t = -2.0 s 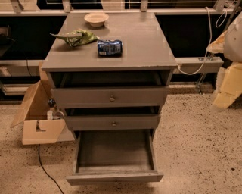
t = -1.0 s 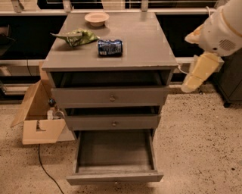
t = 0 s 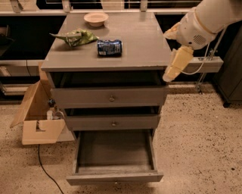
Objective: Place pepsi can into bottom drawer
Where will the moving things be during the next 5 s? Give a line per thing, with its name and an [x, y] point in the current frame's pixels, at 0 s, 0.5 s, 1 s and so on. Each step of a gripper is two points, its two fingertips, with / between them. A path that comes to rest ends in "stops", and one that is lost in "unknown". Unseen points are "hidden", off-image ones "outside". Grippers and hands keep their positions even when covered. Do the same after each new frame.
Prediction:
blue pepsi can: [110, 48] [110, 48] [110, 48] [110, 48] [110, 48] [110, 48] [110, 48] [108, 48] [103, 49] [105, 47] [115, 50]
robot gripper with yellow fingers: [166, 79]/[164, 35] [147, 68]/[143, 28] [130, 61]/[126, 24] [119, 60]/[117, 25] [110, 58]/[109, 25] [109, 60]/[107, 25] [108, 63]/[105, 25] [105, 62]/[103, 30] [99, 54]/[98, 42] [100, 53]/[100, 40] [110, 56]/[109, 41]

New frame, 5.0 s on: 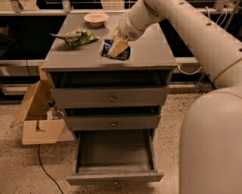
blue pepsi can: [115, 50] [126, 66] [129, 78] [127, 90] [125, 101] [122, 119] [117, 136] [117, 136] [120, 139] [125, 143] [127, 145]
robot gripper with yellow fingers: [110, 56]/[109, 41] [121, 71]/[121, 56] [123, 83]/[123, 69] [121, 94]/[121, 81] [118, 105]/[119, 92] [116, 123]/[117, 111] [112, 138]/[113, 128] [112, 138]/[113, 129] [114, 141]/[116, 132] [119, 145]/[121, 136] [122, 147]/[123, 139]

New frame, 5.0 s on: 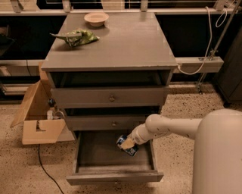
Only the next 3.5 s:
blue pepsi can: [127, 145] [127, 146] [127, 148] [125, 154] [124, 155] [125, 156] [127, 160] [119, 155]
robot gripper with yellow fingers: [122, 147]/[123, 139] [121, 148]/[123, 140] [121, 150]/[123, 142] [119, 155]/[121, 147] [119, 156]/[121, 149] [120, 156]/[122, 149] [120, 156]/[123, 147] [121, 158]/[127, 147]

